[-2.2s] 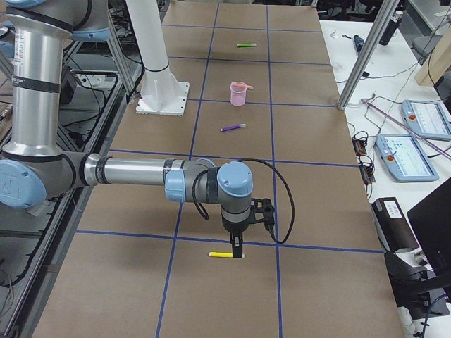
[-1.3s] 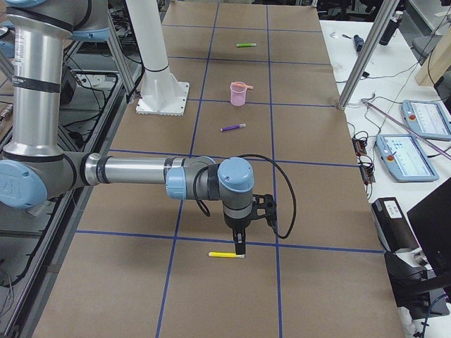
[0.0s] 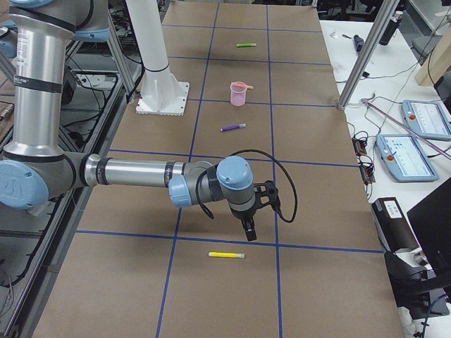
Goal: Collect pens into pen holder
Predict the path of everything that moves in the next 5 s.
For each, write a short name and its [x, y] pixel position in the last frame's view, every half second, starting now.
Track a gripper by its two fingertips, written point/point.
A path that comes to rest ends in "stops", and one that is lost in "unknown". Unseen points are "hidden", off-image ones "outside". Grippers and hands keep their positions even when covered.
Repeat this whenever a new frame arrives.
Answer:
yellow pen: [226, 255] [226, 255] [226, 255] [226, 255] [226, 255] [228, 253] [238, 239] [261, 186] [270, 143] [262, 108] [254, 74]
robot's right gripper: [245, 212]/[251, 236] [243, 232]/[246, 256] [238, 244]/[239, 265] [236, 248]/[237, 263] [234, 251]/[235, 262] [235, 254]/[235, 258] [244, 240]/[245, 244] [271, 184]/[273, 187] [282, 130]/[284, 133] [275, 89]/[277, 91] [259, 69]/[260, 71]

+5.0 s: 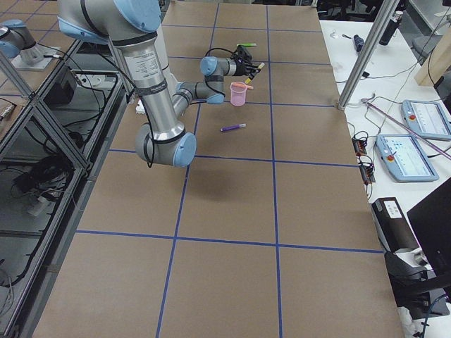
yellow pen: [254, 73] [246, 77] [241, 88] stops
robot's left gripper: outside outside outside outside outside/[254, 3] [254, 13]/[252, 17] [251, 29]/[250, 35] [252, 37]/[250, 44] [250, 43]/[249, 49] stops
robot's right gripper: [258, 69]/[260, 71] [249, 72]/[251, 74] [244, 73]/[247, 77] [243, 66]/[251, 76] [255, 71]/[262, 82] [275, 89]/[280, 103] [283, 113]/[289, 129] [277, 139]/[283, 157] [276, 145]/[282, 163] stops

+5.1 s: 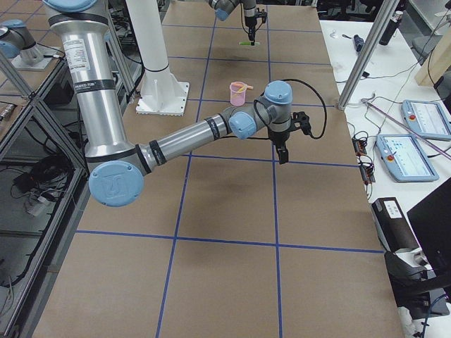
green pen: [249, 44] [249, 51] [249, 58] [249, 66] [249, 75] [245, 82] [241, 88] [238, 92] hidden hidden hidden
robot's left gripper: [253, 45]/[253, 46] [265, 44]/[264, 45] [257, 57]/[256, 57] [252, 67]/[250, 67] [252, 74]/[250, 74] [249, 77]/[245, 78] [251, 74]/[240, 75] [251, 71]/[241, 75] [253, 60]/[244, 66] [254, 49]/[247, 54] [253, 45]/[246, 49]
robot's right gripper: [276, 145]/[282, 163] [277, 135]/[284, 153] [280, 121]/[290, 137] [280, 122]/[290, 138] [280, 122]/[290, 138] [279, 122]/[290, 138] [278, 120]/[288, 136] [272, 113]/[281, 129] [262, 111]/[270, 126] [251, 114]/[260, 127] [242, 114]/[248, 126]

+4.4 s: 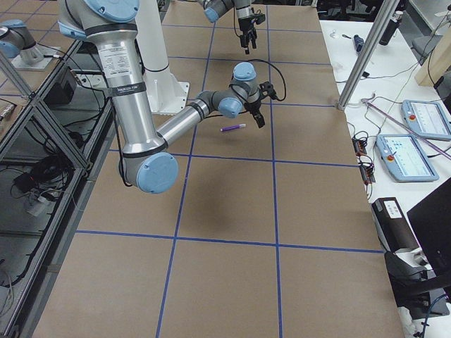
purple pen: [233, 127] [233, 127] [233, 127] [233, 127] [233, 127] [235, 123] [237, 119] [243, 102] [247, 80] [241, 73] [241, 79]
robot's right gripper: [253, 114]/[261, 127] [242, 114]/[249, 126] [237, 119]/[243, 129] [235, 123]/[238, 129] [234, 125]/[237, 130] [234, 126]/[235, 129] [237, 122]/[238, 124] [248, 101]/[250, 103] [248, 77]/[250, 80] [242, 72]/[243, 75] [244, 73]/[245, 76]

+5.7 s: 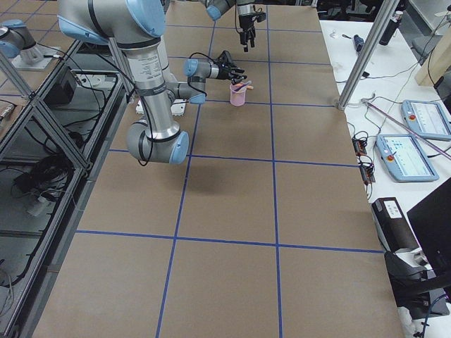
robot's left gripper: [252, 49]/[246, 53] [252, 50]/[246, 54] [250, 55]/[244, 60] [247, 65]/[242, 71] [248, 73]/[244, 80] [247, 80]/[244, 87] [246, 83]/[244, 87] stops
robot's right gripper: [245, 73]/[246, 77] [243, 62]/[248, 75] [253, 64]/[258, 78] [268, 80]/[271, 95] [277, 99]/[281, 115] [278, 109]/[284, 125] stops

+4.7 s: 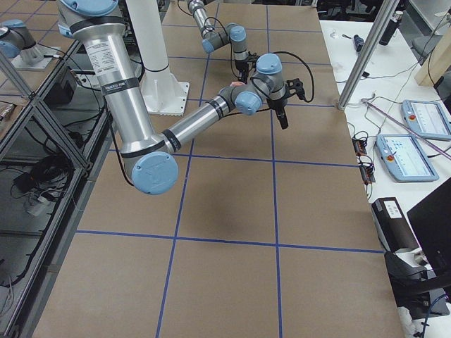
orange pen: [242, 86] [246, 81] [250, 77] [250, 75] [249, 76] [247, 77] hidden hidden [239, 92] stops
robot's left gripper: [245, 86]/[244, 89] [249, 84]/[248, 85] [254, 77]/[252, 77] [256, 71]/[254, 71] [252, 77]/[249, 77] [250, 78]/[248, 78] [249, 79]/[243, 80] [251, 76]/[237, 78] [262, 70]/[249, 73] [269, 50]/[259, 54] [272, 27]/[262, 31]
robot's right gripper: [279, 112]/[285, 128] [279, 112]/[285, 128] [279, 112]/[285, 127] [279, 112]/[285, 127] [279, 111]/[285, 127] [279, 111]/[285, 127] [279, 111]/[285, 127] [280, 112]/[286, 128] [282, 124]/[290, 140] [278, 156]/[287, 174] [260, 192]/[269, 213]

